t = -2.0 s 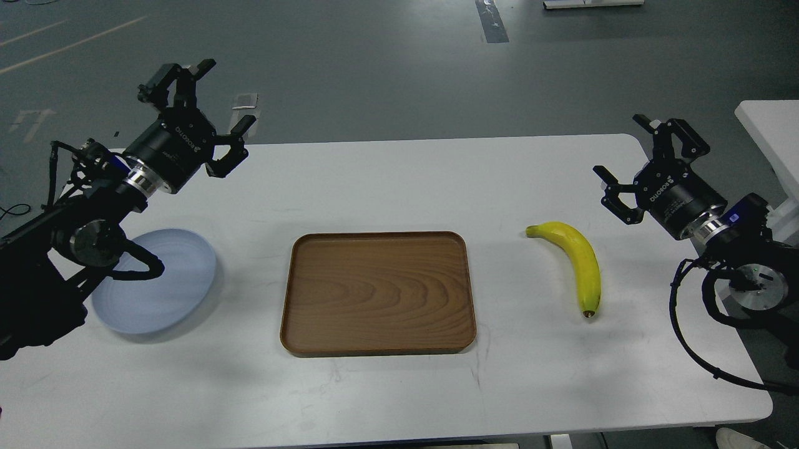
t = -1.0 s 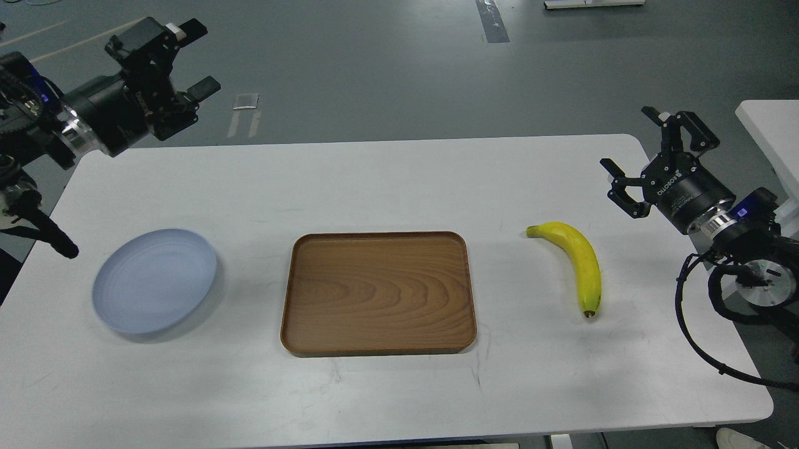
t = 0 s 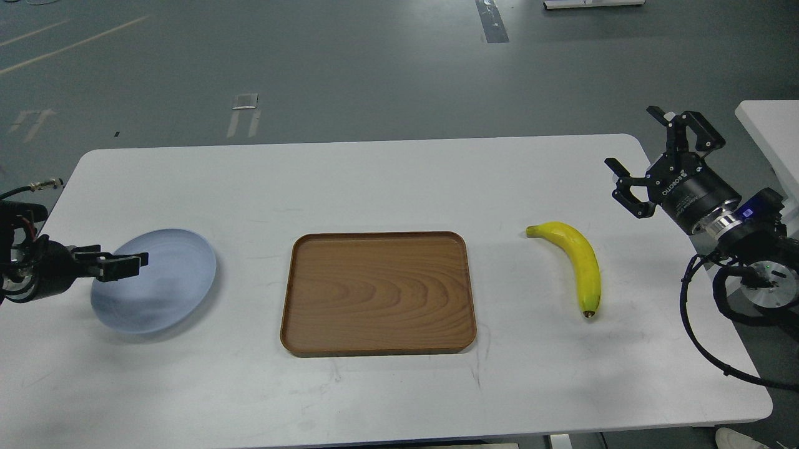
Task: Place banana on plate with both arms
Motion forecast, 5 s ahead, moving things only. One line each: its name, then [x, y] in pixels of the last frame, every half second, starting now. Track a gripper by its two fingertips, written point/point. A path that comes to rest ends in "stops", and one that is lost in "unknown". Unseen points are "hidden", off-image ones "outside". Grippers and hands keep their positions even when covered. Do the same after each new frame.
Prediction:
light blue plate: [155, 282] [155, 282] [155, 282] [162, 279] [199, 229] [342, 268] [394, 278] [396, 283] [404, 284] stops
robot's left gripper: [147, 257]/[103, 251] [126, 273]/[86, 270] [112, 281]/[100, 281] [108, 274]/[108, 274] [155, 204]/[155, 204] [320, 225]/[320, 225] [361, 238]/[361, 238] [364, 244]/[364, 244] [381, 251]/[362, 240] [388, 211]/[352, 202] [221, 57]/[236, 107]
robot's right gripper: [655, 107]/[614, 154] [653, 109]/[611, 156] [651, 110]/[610, 157] [651, 110]/[610, 157] [652, 109]/[611, 156] [667, 106]/[625, 154] [680, 105]/[637, 153] [684, 106]/[641, 154] [684, 108]/[641, 156] [685, 108]/[643, 156] [694, 107]/[651, 155]

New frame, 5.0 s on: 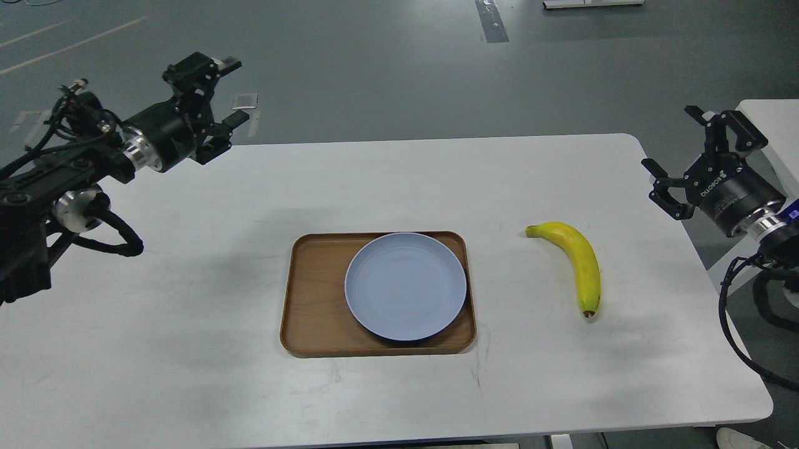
yellow banana: [576, 259] [576, 259] [576, 259] [576, 259] [576, 259] [576, 259] [572, 251] [486, 196] [443, 223] [426, 245] [415, 259]
robot's left gripper: [232, 58]/[243, 108] [143, 77]/[179, 124] [148, 78]/[184, 124] [146, 78]/[182, 125] [141, 77]/[177, 124] [140, 77]/[177, 124] [139, 76]/[175, 123] [133, 70]/[172, 117] [121, 63]/[161, 110] stops
robot's right gripper: [694, 106]/[651, 155] [685, 120]/[658, 170] [636, 149]/[660, 173] [572, 235]/[608, 236] [555, 250]/[591, 249] [558, 257]/[591, 256] [573, 255]/[575, 255] [500, 189]/[503, 188] [434, 248]/[437, 247] [431, 254]/[435, 252] [411, 264]/[441, 246]

